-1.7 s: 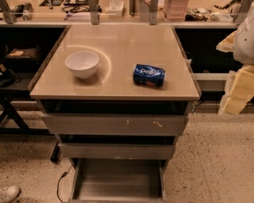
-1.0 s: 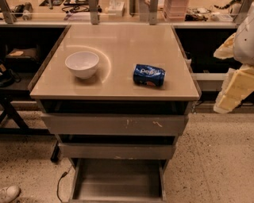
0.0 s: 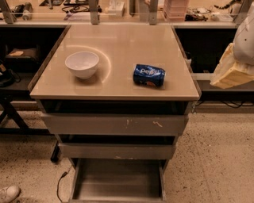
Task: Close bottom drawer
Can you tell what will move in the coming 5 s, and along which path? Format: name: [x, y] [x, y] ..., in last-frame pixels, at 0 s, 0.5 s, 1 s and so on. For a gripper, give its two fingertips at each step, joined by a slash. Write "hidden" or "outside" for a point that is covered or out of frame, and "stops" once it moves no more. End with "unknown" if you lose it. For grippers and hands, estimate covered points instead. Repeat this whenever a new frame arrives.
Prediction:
robot gripper: [212, 81]/[215, 85] [205, 109]/[208, 114] [198, 138]/[201, 143] [194, 160]/[197, 165] [194, 169]/[197, 174] outside outside outside outside outside outside

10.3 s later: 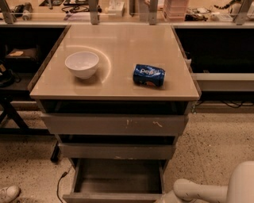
gray drawer: [118, 179] [118, 176] [119, 173] [119, 171] [119, 171] [119, 171] [119, 170] [119, 167] stops
robot gripper: outside outside outside outside outside [143, 195]/[144, 198] [142, 192]/[144, 195] [142, 189]/[143, 192] [141, 188]/[143, 191] [142, 186]/[142, 193] [144, 182]/[140, 198]

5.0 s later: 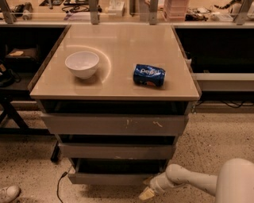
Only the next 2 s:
gray drawer: [119, 165] [119, 159] stops
robot gripper: [144, 182]/[140, 198] [151, 174]/[142, 201] [155, 174]/[145, 201] [183, 181]/[167, 201] outside

